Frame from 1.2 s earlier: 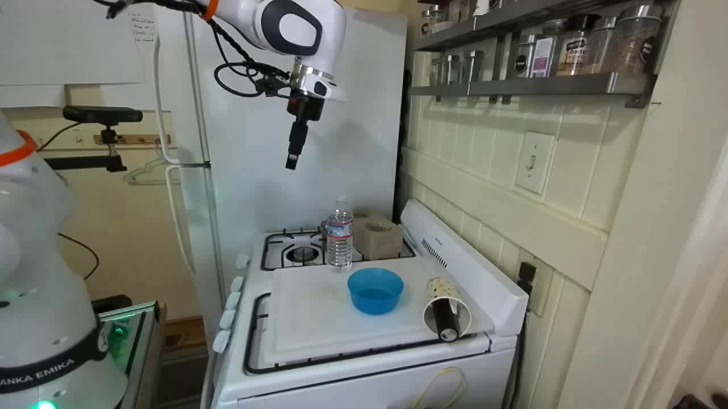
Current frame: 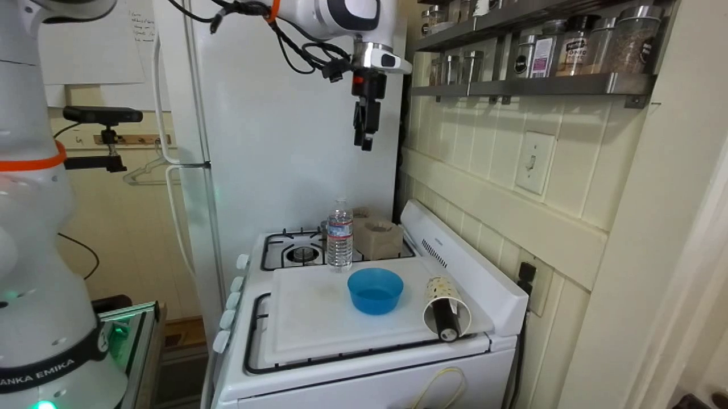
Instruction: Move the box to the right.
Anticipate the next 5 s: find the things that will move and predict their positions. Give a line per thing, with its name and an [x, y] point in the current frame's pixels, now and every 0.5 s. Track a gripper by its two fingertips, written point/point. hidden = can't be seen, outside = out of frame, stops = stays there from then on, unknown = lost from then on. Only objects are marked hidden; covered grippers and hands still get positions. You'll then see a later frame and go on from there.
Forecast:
gripper: [368, 152]/[360, 148] [384, 173]/[377, 169] [408, 183]/[397, 175] [405, 217]/[392, 205] [405, 222]/[393, 211] [400, 239]/[389, 228] [395, 250]/[387, 242] [391, 246]/[390, 245] [394, 239]/[393, 238] [396, 243]/[395, 242] [399, 245]/[398, 244]

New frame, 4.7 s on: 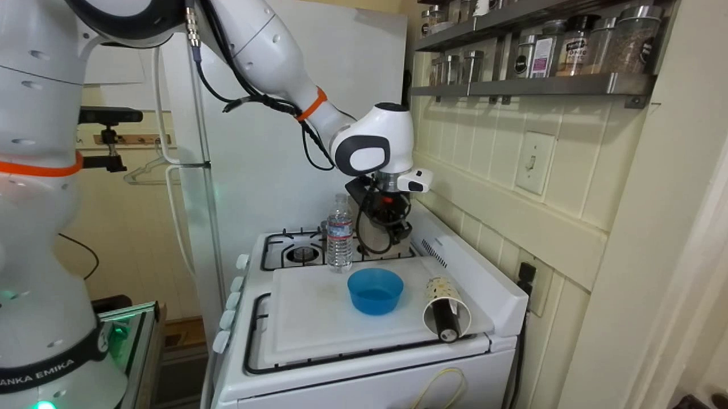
brown cardboard box: [383, 229] [392, 234] [401, 239] [410, 246] [418, 258] [424, 266] stops
gripper: [396, 245]/[395, 243] [404, 246]/[403, 244] [411, 249]/[411, 247] [421, 260]/[420, 258] [433, 273]/[432, 271] [442, 285]/[441, 284] [443, 285]/[434, 275] [448, 277]/[431, 259] [447, 265]/[431, 248] [426, 265]/[417, 245] [403, 274]/[405, 246]

